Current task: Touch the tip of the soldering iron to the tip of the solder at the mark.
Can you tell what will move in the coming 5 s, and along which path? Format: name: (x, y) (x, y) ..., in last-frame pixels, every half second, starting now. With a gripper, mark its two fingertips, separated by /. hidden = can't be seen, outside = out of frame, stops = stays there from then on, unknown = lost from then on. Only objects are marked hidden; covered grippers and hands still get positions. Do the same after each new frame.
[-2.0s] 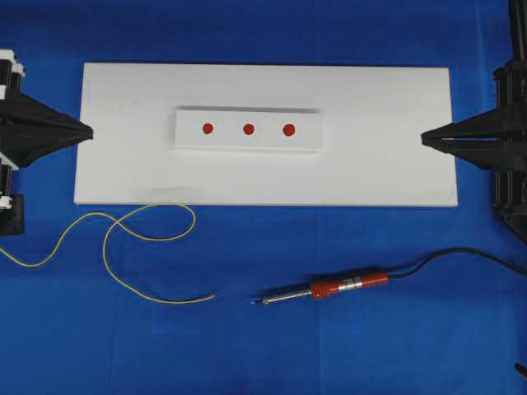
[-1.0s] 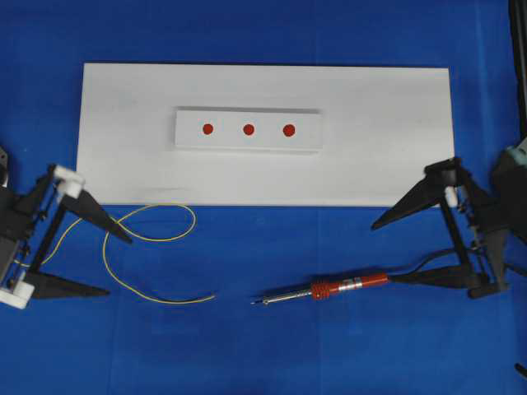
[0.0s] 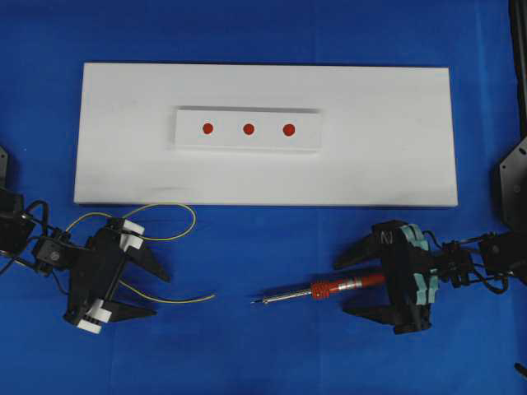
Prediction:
red soldering iron: (326, 289) (326, 291) (325, 290) (332, 285) (333, 265) (327, 192) (323, 137) (321, 126) (317, 125) (314, 125) (308, 125)
yellow solder wire: (118, 246) (117, 247) (113, 245) (110, 239) (111, 227) (115, 211) (117, 196) (118, 191) stops
robot's left gripper: (166, 282)/(149, 320) (163, 304)/(159, 311) (156, 309)/(154, 314) (140, 299)/(137, 304) (139, 277)/(137, 283) (163, 192)/(163, 198) (173, 137)/(174, 142) (173, 135)/(174, 141) (173, 143)/(174, 148) (177, 139)/(178, 143) (177, 139)/(178, 144)
robot's right gripper: (349, 315)/(342, 268) (342, 296)/(341, 289) (338, 294)/(337, 288) (350, 290)/(348, 283) (352, 280)/(350, 273) (340, 196)/(341, 189) (334, 136)/(336, 129) (334, 136)/(336, 129) (327, 133)/(329, 127) (327, 134)/(329, 128) (318, 134)/(320, 127)

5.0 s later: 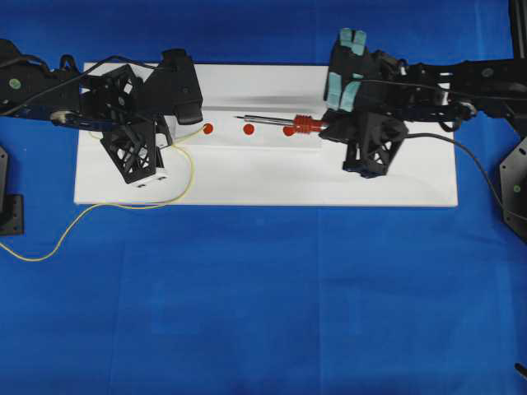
red soldering iron: (310, 125) (283, 131) (278, 134) (277, 132) (277, 132) (277, 132) (277, 132) (277, 132) (277, 132) (277, 132) (290, 124)
yellow solder wire: (117, 188) (117, 188) (117, 188) (117, 188) (118, 188) (118, 188) (118, 188) (118, 188) (113, 188) (108, 188) (106, 188)
robot's left gripper: (177, 139)/(178, 144) (177, 139)/(178, 144) (177, 140)/(178, 144) (177, 140)/(178, 145) (181, 143)/(182, 147) (179, 143)/(180, 148) (179, 143)/(180, 148) (179, 143)/(180, 148) (179, 143)/(180, 148) (151, 137)/(152, 142) (149, 136)/(150, 141)
robot's right gripper: (320, 134)/(321, 127) (293, 139)/(295, 133) (289, 142)/(291, 135) (288, 140)/(289, 134) (288, 139)/(290, 132) (288, 139)/(290, 133) (289, 139)/(290, 133) (288, 139)/(290, 133) (288, 139)/(290, 133) (288, 139)/(290, 133) (297, 134)/(299, 127)

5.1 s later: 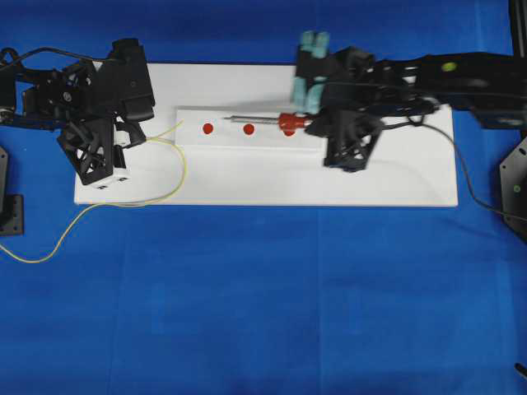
red soldering iron: (294, 123) (334, 122) (338, 122) (338, 122) (339, 123) (340, 124) (330, 131) (321, 135) stops
yellow solder wire: (106, 188) (107, 188) (111, 188) (127, 188) (129, 188) stops
robot's left gripper: (149, 136)/(150, 141) (149, 136)/(150, 141) (164, 140)/(165, 145) (213, 147)/(213, 152) (221, 145)/(222, 150) stops
robot's right gripper: (305, 130)/(306, 124) (350, 132)/(352, 126) (350, 131)/(352, 124) (351, 131)/(353, 125) (353, 132)/(354, 126) (352, 132)/(354, 126) (341, 140)/(342, 133) (330, 144)/(332, 138) stops

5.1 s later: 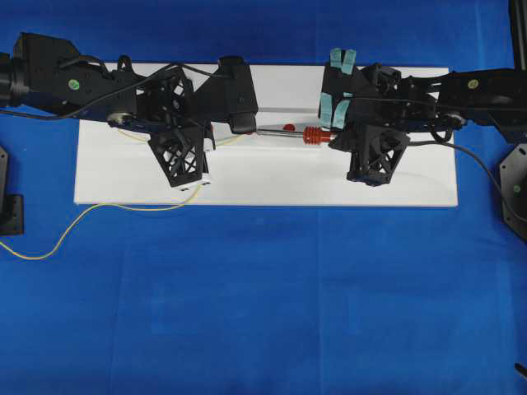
red soldering iron: (319, 136) (319, 136) (319, 136) (324, 135) (351, 131) (375, 131) (375, 132) (373, 134) (371, 136) (362, 137) (360, 139)
yellow solder wire: (133, 188) (132, 188) (130, 188) (125, 188) (126, 188) (130, 189) (148, 189) stops
robot's left gripper: (220, 144)/(221, 149) (220, 144)/(221, 149) (215, 137)/(216, 142) (197, 135)/(198, 140) (198, 135)/(199, 140) (201, 134)/(202, 139) (254, 144)/(254, 149) (265, 141)/(266, 146) stops
robot's right gripper: (330, 144)/(332, 138) (330, 144)/(332, 138) (330, 144)/(332, 138) (330, 144)/(332, 138) (368, 141)/(370, 134) (387, 141)/(389, 135) (387, 142)/(389, 135) (387, 142)/(389, 135) (387, 142)/(389, 136) (372, 147)/(374, 141) (372, 149)/(374, 143)

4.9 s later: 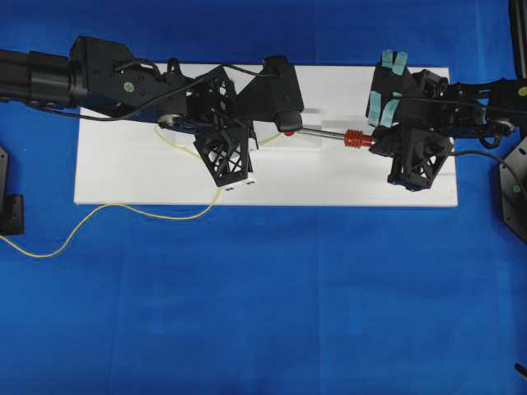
red soldering iron: (360, 139) (360, 139) (360, 139) (360, 139) (360, 139) (360, 139) (360, 139) (360, 139) (362, 139) (376, 137) (405, 145)
yellow solder wire: (150, 189) (150, 189) (150, 189) (150, 189) (150, 189) (149, 189) (147, 189) (146, 189) (139, 189) (138, 189) (134, 193)
robot's left gripper: (261, 144)/(262, 149) (260, 144)/(261, 149) (260, 144)/(260, 149) (261, 144)/(262, 149) (261, 144)/(262, 149) (261, 144)/(262, 149) (261, 144)/(262, 149) (260, 141)/(260, 146) (226, 134)/(227, 139) (224, 137)/(225, 142) (221, 139)/(221, 145)
robot's right gripper: (372, 149)/(374, 143) (371, 148)/(373, 142) (371, 148)/(373, 142) (371, 148)/(373, 142) (371, 148)/(373, 142) (371, 148)/(373, 142) (371, 148)/(373, 142) (371, 148)/(373, 142) (371, 148)/(373, 142) (392, 146)/(394, 140) (418, 148)/(420, 142)

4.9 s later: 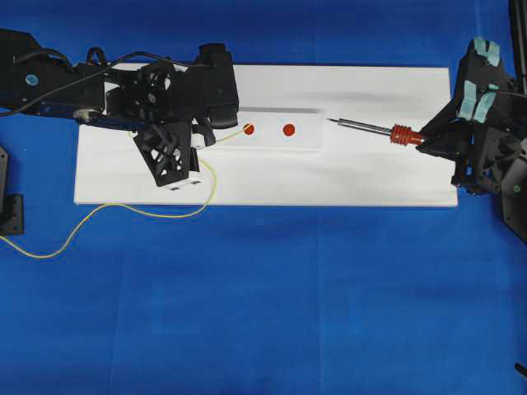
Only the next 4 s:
red soldering iron: (408, 137) (394, 188) (369, 251) (337, 286) (326, 295) stops
yellow solder wire: (137, 190) (122, 208) (123, 238) (122, 246) stops
robot's left gripper: (220, 139)/(221, 144) (209, 194)/(210, 199) (191, 290)/(189, 296) (180, 306)/(178, 312) (178, 293)/(170, 324) (170, 270)/(153, 317) (160, 194)/(146, 243) (108, 156)/(98, 206) (91, 160)/(82, 208)
robot's right gripper: (419, 147)/(421, 141) (409, 192)/(409, 185) (385, 260)/(383, 252) (351, 294)/(350, 288) (343, 309)/(340, 285) (357, 311)/(344, 258) (400, 221)/(390, 161) (417, 188)/(416, 134) (415, 193)/(414, 144)

